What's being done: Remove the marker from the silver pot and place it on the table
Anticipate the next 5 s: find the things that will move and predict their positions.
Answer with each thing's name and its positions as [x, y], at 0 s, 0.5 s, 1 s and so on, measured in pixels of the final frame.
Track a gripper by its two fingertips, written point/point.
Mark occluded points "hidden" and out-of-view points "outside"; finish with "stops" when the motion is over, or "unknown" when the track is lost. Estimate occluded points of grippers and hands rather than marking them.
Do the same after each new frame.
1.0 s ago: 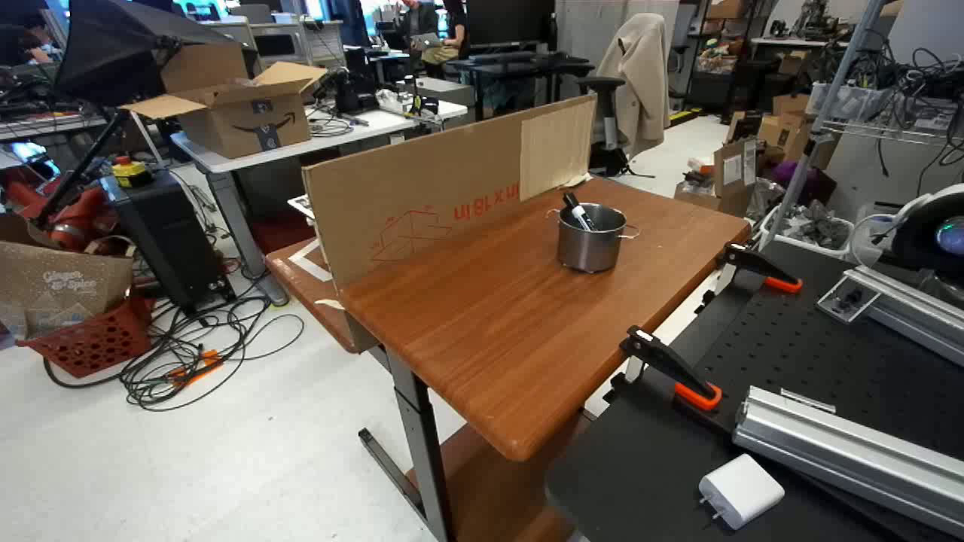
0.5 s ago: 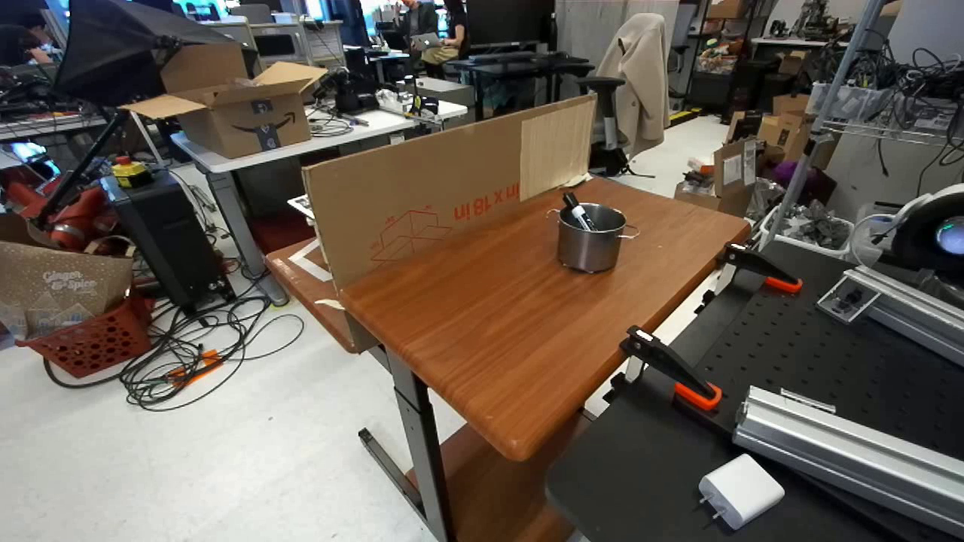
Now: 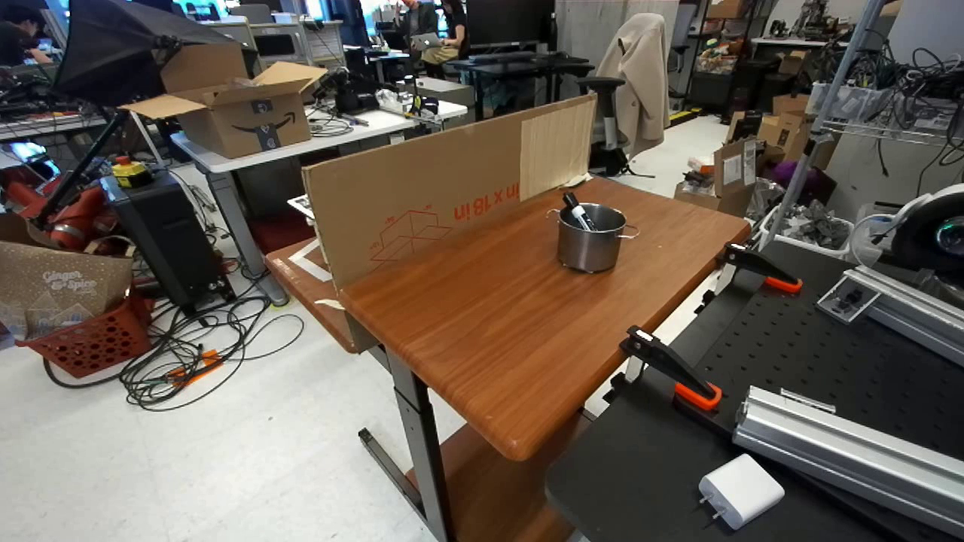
gripper: outside outside [604, 39]/[555, 56] [595, 96]/[551, 114] [595, 145]/[557, 165] [595, 167]/[560, 189] [585, 181]/[553, 201] [568, 196]/[556, 204] [563, 200]/[558, 203] [571, 192]/[548, 208] [572, 197]/[549, 214]

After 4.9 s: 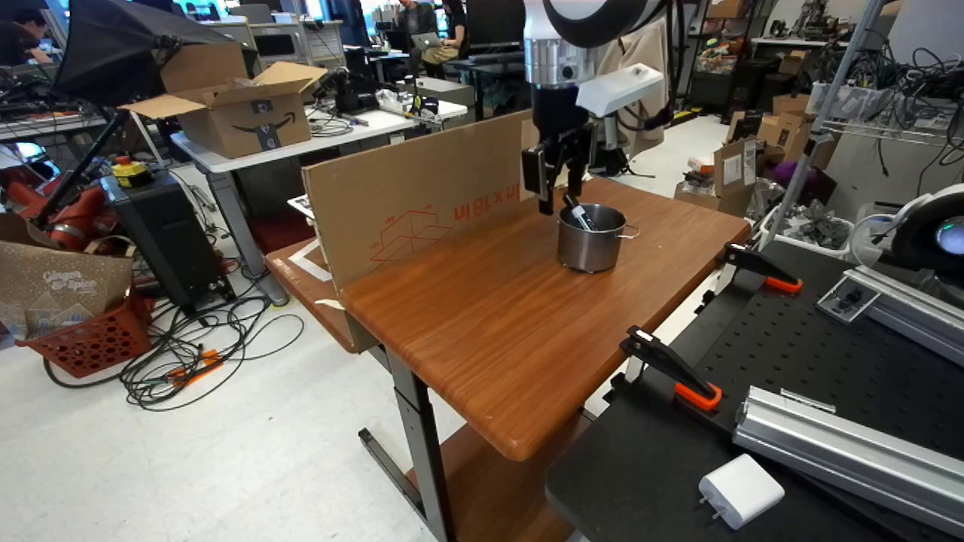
black and white marker: [587, 226] [586, 211] [584, 197] [582, 180] [562, 143] [528, 171] [517, 206] [508, 242] [500, 270] [495, 277] [492, 281]
gripper: [574, 195]/[548, 213] [562, 206]/[554, 212] [561, 206]/[555, 210] [559, 159]/[553, 162] [539, 115]/[531, 117] [504, 141]/[496, 144] [490, 197]/[482, 201] [480, 235]/[472, 239] [475, 255]/[468, 259] [471, 262]/[462, 267] [479, 255]/[447, 272]

